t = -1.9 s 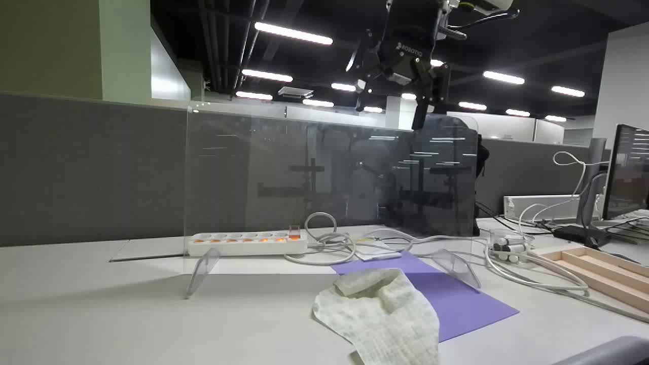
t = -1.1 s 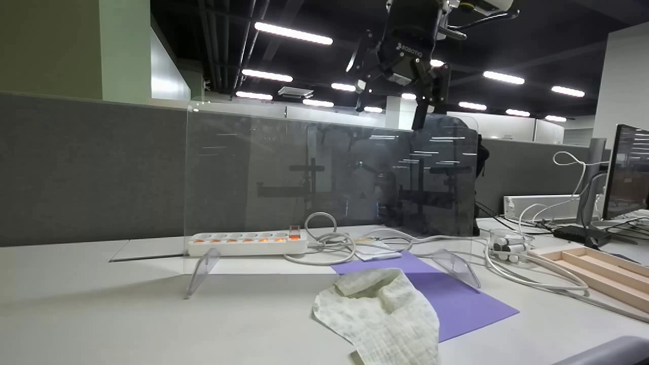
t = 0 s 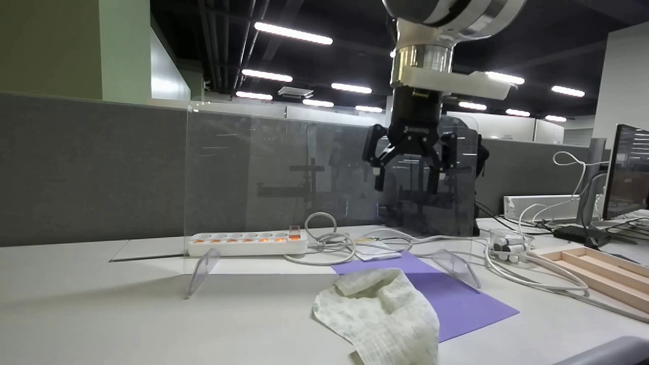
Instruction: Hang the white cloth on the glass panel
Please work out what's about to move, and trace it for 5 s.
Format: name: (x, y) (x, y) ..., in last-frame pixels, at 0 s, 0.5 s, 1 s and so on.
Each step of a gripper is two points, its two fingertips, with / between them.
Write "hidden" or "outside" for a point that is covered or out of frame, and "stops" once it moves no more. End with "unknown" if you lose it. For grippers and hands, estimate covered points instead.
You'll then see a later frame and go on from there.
white cloth: (381, 316) (381, 316) (381, 316) (381, 316) (381, 316) (382, 317) (379, 317) (371, 292) (360, 241) (352, 220) (333, 196)
gripper: (429, 193)/(381, 190) (431, 203)/(384, 201) (434, 227)/(387, 224) (446, 275)/(398, 271) (448, 301)/(402, 298) (432, 309)/(412, 308) (411, 303)/(411, 303) (381, 260)/(381, 260) (361, 189)/(360, 189) (360, 159)/(359, 159) (346, 144)/(345, 144)

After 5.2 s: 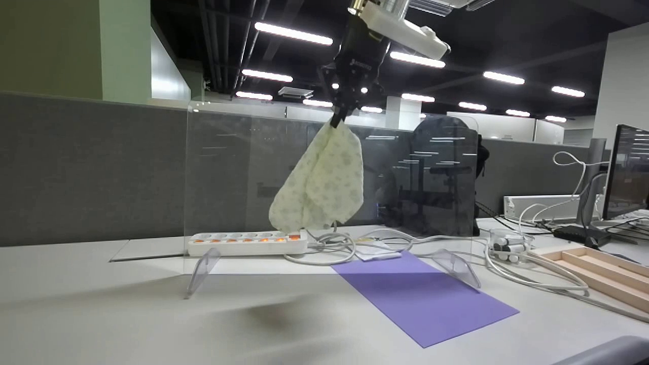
white cloth: (322, 181) (306, 118) (303, 71) (324, 65) (338, 80) (346, 94) (351, 110) (354, 123) (351, 131) (347, 133) (337, 132)
gripper: (336, 127)/(336, 126) (316, 66)/(316, 66) (314, 18)/(314, 18) (336, 21)/(336, 21) (349, 41)/(349, 41) (358, 51)/(357, 51) (364, 54)/(363, 54) (381, 120)/(380, 120) (378, 129)/(377, 128) (377, 130)/(377, 130) (378, 128)/(363, 123)

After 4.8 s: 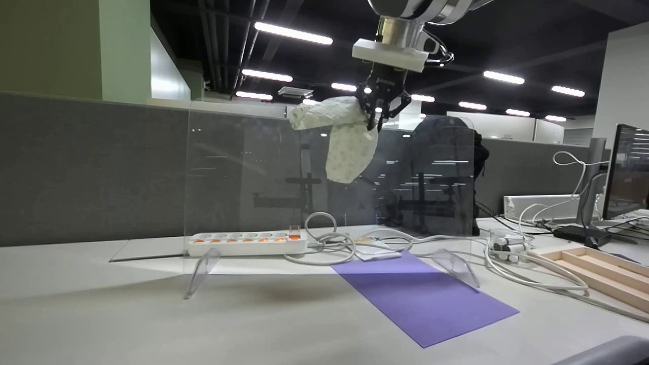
white cloth: (342, 133) (330, 130) (343, 165) (338, 294) stops
gripper: (377, 131)/(370, 129) (379, 119)/(353, 111) (380, 104)/(344, 93) (381, 109)/(343, 98) (379, 140)/(340, 133) (379, 142)/(340, 136) (370, 178)/(329, 174) (378, 222)/(336, 222) (394, 246)/(352, 250) (405, 261)/(363, 266) (410, 286)/(367, 290)

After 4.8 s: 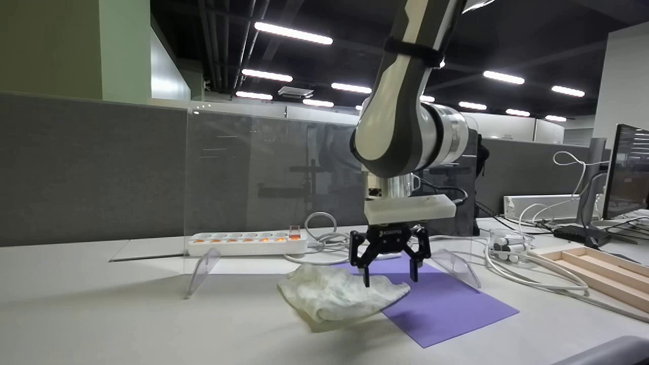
white cloth: (338, 294) (336, 294) (334, 294) (330, 292) (320, 272) (321, 229) (306, 210) (284, 162) (284, 129) (304, 113) (324, 98)
gripper: (412, 279)/(369, 285) (404, 294)/(362, 296) (385, 300)/(365, 300) (361, 293)/(360, 293) (331, 229)/(330, 229) (316, 148)/(315, 147) (311, 129)/(310, 129) (282, 91)/(281, 91) (300, 31)/(299, 31) (329, 10)/(328, 10) (333, 17)/(333, 17)

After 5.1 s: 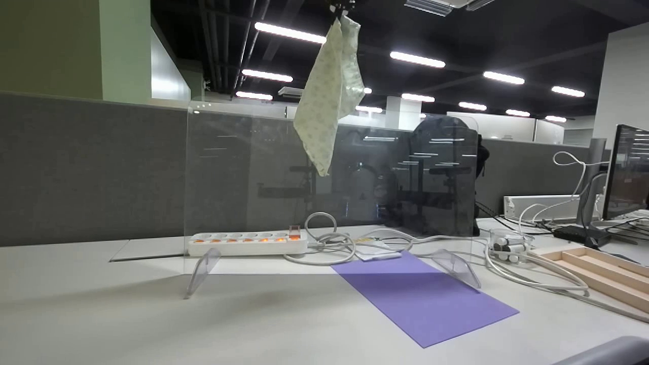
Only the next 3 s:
white cloth: (330, 93) (331, 114) (339, 115) (348, 118) (351, 132) (351, 138) (353, 141)
gripper: (334, 22)/(333, 22) (337, 49)/(336, 49) (346, 49)/(345, 49) (360, 59)/(359, 59) (353, 80)/(352, 79) (356, 97)/(355, 96) (362, 111)/(359, 111)

